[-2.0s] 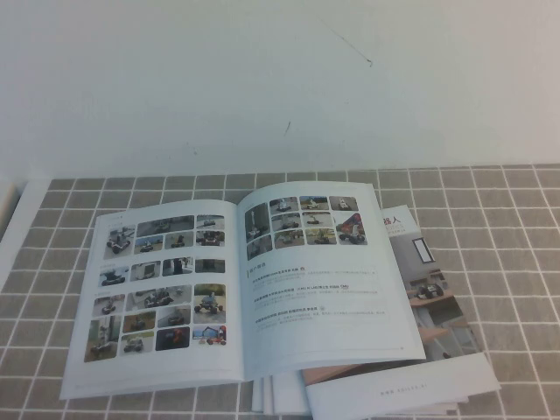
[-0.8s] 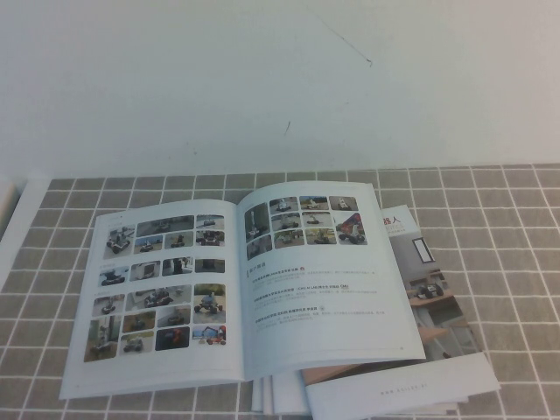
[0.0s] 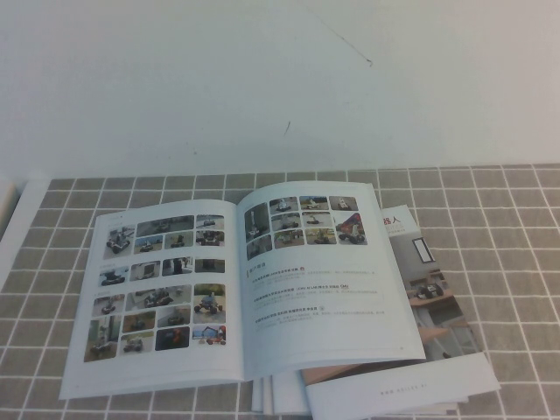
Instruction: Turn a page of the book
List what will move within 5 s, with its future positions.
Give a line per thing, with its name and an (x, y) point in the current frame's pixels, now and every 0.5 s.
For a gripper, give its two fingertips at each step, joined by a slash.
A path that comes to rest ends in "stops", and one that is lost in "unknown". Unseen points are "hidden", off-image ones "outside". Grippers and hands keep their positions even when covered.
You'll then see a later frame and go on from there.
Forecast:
robot's left gripper: outside outside (75, 284)/(75, 284) (147, 288)/(147, 288) (162, 311)/(162, 311) (172, 320)/(172, 320) (177, 306)/(177, 306) (170, 290)/(170, 290) (171, 303)/(171, 303) stops
robot's right gripper: outside outside (460, 238)/(460, 238) (413, 264)/(426, 259) (387, 288)/(402, 287) (376, 281)/(391, 283) (372, 269)/(386, 271) (379, 262)/(396, 264) (381, 279)/(397, 282) (357, 267)/(372, 276) (338, 225)/(348, 236)

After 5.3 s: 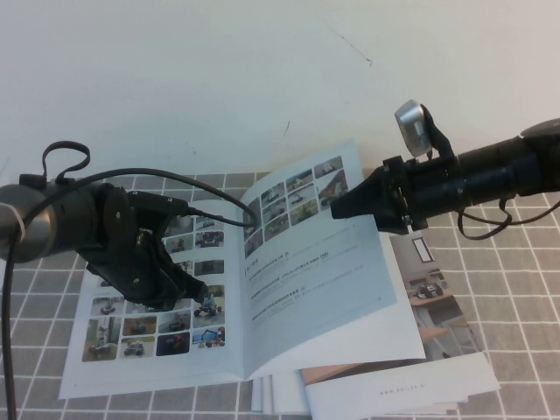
robot brochure with warehouse cover: (240, 282) (237, 280) (237, 282) (241, 289) (240, 288) (236, 286) (233, 284) (230, 276) (231, 272) (200, 272) (190, 273)
robot's left gripper: (171, 303)/(171, 303) (177, 301)/(177, 301) (192, 296)/(192, 296) (201, 265)/(201, 265) (203, 297)/(203, 297) (203, 294)/(203, 294) (202, 289)/(202, 289) stops
robot's right gripper: (334, 211)/(342, 223) (292, 197)/(300, 209) (280, 151)/(287, 163) (283, 209)/(295, 214) (358, 266)/(376, 264) (376, 282)/(397, 281) (368, 286)/(386, 288) (351, 270)/(368, 274) (341, 211)/(358, 216) (297, 188)/(312, 197) (270, 172)/(282, 183)

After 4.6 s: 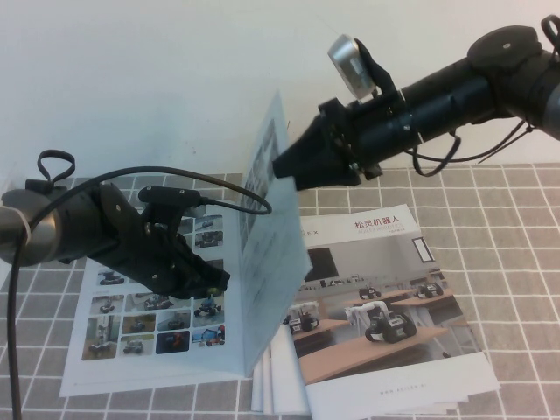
robot brochure with warehouse cover: (192, 272) (189, 273) (188, 274) (187, 274) (187, 274) (184, 274) (171, 274) (163, 274) (157, 276) (155, 284) (157, 294)
robot's left gripper: (204, 288)/(204, 288) (205, 288)/(205, 288) (212, 254)/(212, 254) (260, 189)/(260, 189) (346, 215)/(346, 215) (317, 232)/(317, 232) (268, 241)/(268, 241) (213, 252)/(213, 252) (194, 288)/(194, 288) (194, 331)/(194, 331) (207, 310)/(207, 310)
robot's right gripper: (278, 170)/(291, 182) (270, 173)/(283, 183) (269, 174)/(281, 184) (268, 175)/(280, 184) (268, 175)/(280, 184) (268, 175)/(280, 183) (262, 140)/(273, 146) (318, 153)/(330, 150) (320, 214)/(320, 214) (326, 222)/(326, 222) (334, 201)/(334, 201)

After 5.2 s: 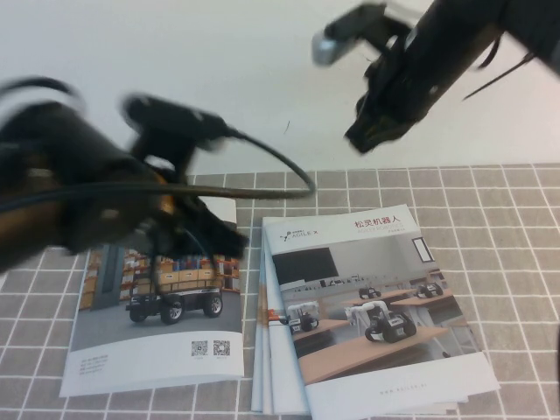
robot's left gripper: (190, 232)/(190, 232) (52, 267)/(52, 267) (55, 356)/(55, 356) (71, 369)/(71, 369) (71, 368)/(71, 368) (18, 364)/(18, 364) outside outside stops
robot's right gripper: (359, 146)/(359, 146) (471, 18)/(471, 18) outside outside outside outside outside outside outside outside outside

